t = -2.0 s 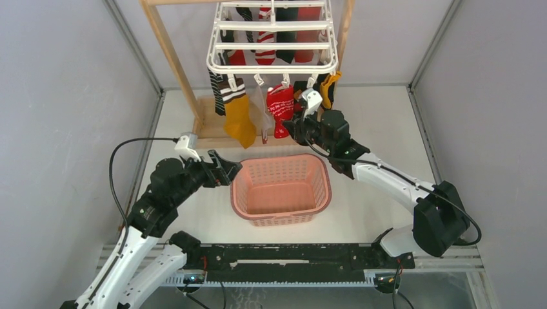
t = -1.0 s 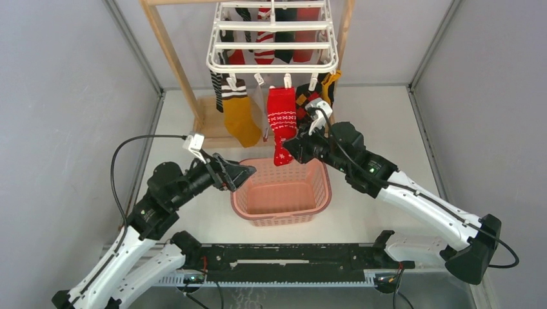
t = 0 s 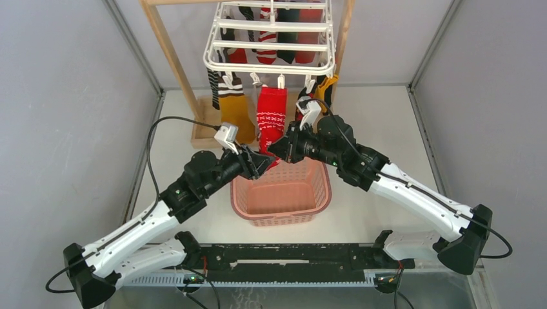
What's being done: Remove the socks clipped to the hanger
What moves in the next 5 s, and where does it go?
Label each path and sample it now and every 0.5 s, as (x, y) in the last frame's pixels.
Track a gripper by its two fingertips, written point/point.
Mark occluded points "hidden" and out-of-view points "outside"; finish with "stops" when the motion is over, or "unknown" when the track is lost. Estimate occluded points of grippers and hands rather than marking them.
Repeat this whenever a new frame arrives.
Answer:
red snowflake sock: (271, 124) (271, 123) (272, 122) (271, 124) (268, 126) (268, 126) (268, 126) (268, 130) (265, 142) (263, 154) (261, 164)
robot's left gripper: (266, 154)/(274, 157) (270, 150)/(271, 150) (273, 148)/(274, 148) (269, 151)/(270, 151) (264, 150)/(264, 150) (263, 151)/(263, 151) (263, 151)/(263, 151) (263, 151)/(263, 151) (263, 151)/(263, 151) (263, 151)/(262, 151) (259, 157)/(258, 157)
robot's right gripper: (268, 149)/(269, 148) (268, 148)/(273, 147) (289, 140)/(296, 136) (284, 120)/(295, 112) (268, 96)/(283, 87) (266, 90)/(282, 82) (265, 80)/(282, 74) (270, 76)/(278, 73) (273, 74)/(277, 72) (268, 84)/(282, 79) (287, 106)/(304, 100)

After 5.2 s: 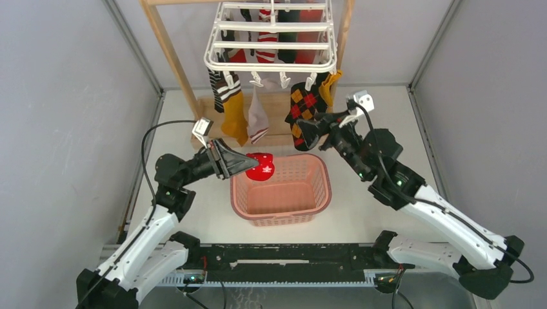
red snowflake sock: (260, 166) (264, 174) (263, 185) (263, 190) (259, 193) stops
pink plastic basket: (280, 189) (280, 189) (280, 189) (271, 187) (264, 186) stops
robot's left gripper: (259, 160)/(259, 161) (259, 168)/(258, 168) (266, 177)/(267, 177) (263, 180)/(266, 178) (251, 186)/(262, 183) (253, 181)/(268, 181) (242, 183)/(258, 185) (237, 186)/(254, 188) (235, 189)/(251, 192) (234, 186)/(251, 188) (232, 181)/(250, 181)
robot's right gripper: (298, 120)/(314, 114) (307, 163)/(321, 158) (306, 177)/(319, 171) (307, 184)/(320, 177) (306, 186)/(320, 179) (310, 187)/(325, 180) (314, 191)/(336, 184) (317, 187)/(339, 184) (321, 187)/(343, 186) (322, 184)/(342, 182) (338, 152)/(351, 153)

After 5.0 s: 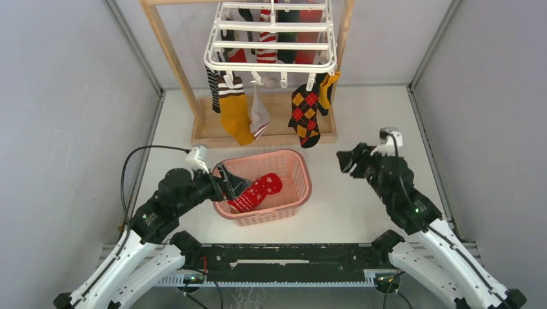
robot's left gripper: (232, 181)/(250, 181) (231, 177)/(249, 177) (240, 173)/(256, 173) (241, 172)/(257, 173) (251, 173)/(267, 176) (262, 168)/(278, 173) stops
robot's right gripper: (338, 153)/(351, 154) (329, 123)/(341, 123) (326, 109)/(339, 108) (324, 93)/(334, 93) (329, 93)/(331, 93) (336, 96)/(337, 96) (327, 106)/(328, 106) (329, 104)/(343, 102) (321, 99)/(338, 98) (323, 98)/(323, 97) (319, 94)/(330, 94)

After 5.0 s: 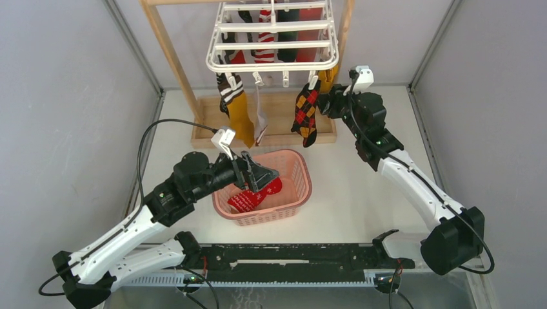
short yellow sock: (328, 83) (327, 83) (327, 84) (327, 85) (328, 87) (327, 90) (320, 96) (308, 106) (294, 111) (283, 116) (279, 119)
white clip hanger: (273, 36) (272, 36) (272, 36) (271, 36) (271, 37) (271, 37) (269, 37) (267, 37) (265, 37) (263, 38) (261, 38)
robot's left gripper: (261, 165)/(278, 172) (260, 165)/(276, 172) (260, 165)/(276, 172) (259, 166)/(275, 172) (259, 165)/(275, 172) (259, 165)/(275, 172) (258, 165)/(273, 173) (257, 165)/(273, 173) (260, 159)/(276, 167) (262, 145)/(280, 154) (264, 133)/(283, 142)
robot's right gripper: (319, 95)/(330, 94) (315, 93)/(330, 91) (315, 91)/(328, 90) (318, 87)/(333, 86) (323, 86)/(325, 86) (322, 88)/(323, 88) (317, 100)/(317, 100) (302, 110)/(302, 110) (288, 118)/(288, 118) (279, 117)/(279, 117) (275, 122)/(275, 122)

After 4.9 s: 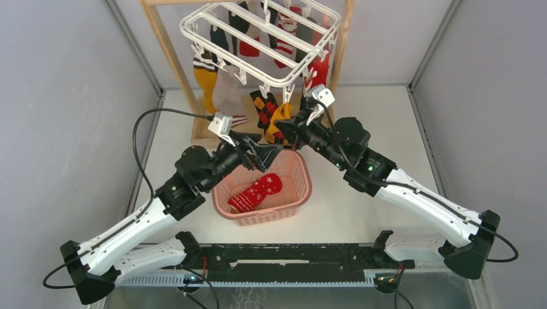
robot's left gripper: (262, 135)/(281, 144) (267, 129)/(284, 136) (277, 129)/(278, 129) (278, 128)/(278, 128) (276, 125)/(276, 125) (274, 122)/(274, 122) (276, 121)/(276, 121) (279, 121)/(279, 121) (280, 120)/(280, 120) (278, 123)/(278, 123) (270, 132)/(270, 132)
robot's right gripper: (275, 122)/(276, 121) (274, 124)/(275, 124) (275, 125)/(275, 125) (274, 129)/(283, 123) (285, 126)/(303, 117) (295, 99)/(308, 95) (287, 92)/(298, 88) (289, 84)/(299, 82) stops

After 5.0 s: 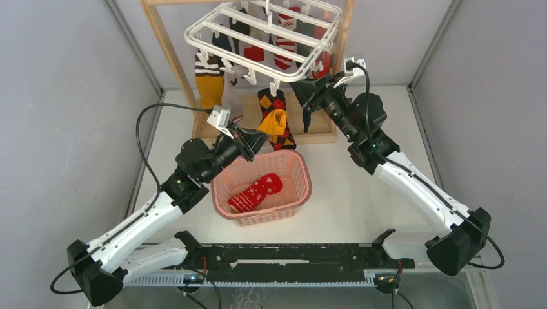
short yellow sock: (273, 123) (271, 135) (269, 148) (268, 162) (268, 176) (271, 196) stops
robot's left gripper: (270, 131)/(270, 131) (267, 143)/(267, 143) (266, 159)/(266, 159) (263, 171)/(263, 171) (258, 184)/(264, 184) (246, 184)/(268, 185) (233, 179)/(256, 180) stops
robot's right gripper: (292, 80)/(300, 79) (293, 87)/(305, 85) (304, 117)/(315, 115) (317, 146)/(327, 145) (316, 163)/(326, 162) (314, 173)/(325, 172) (316, 183)/(328, 182) (323, 178)/(336, 178) (330, 138)/(343, 141) (320, 113)/(333, 113) (316, 109)/(328, 108)

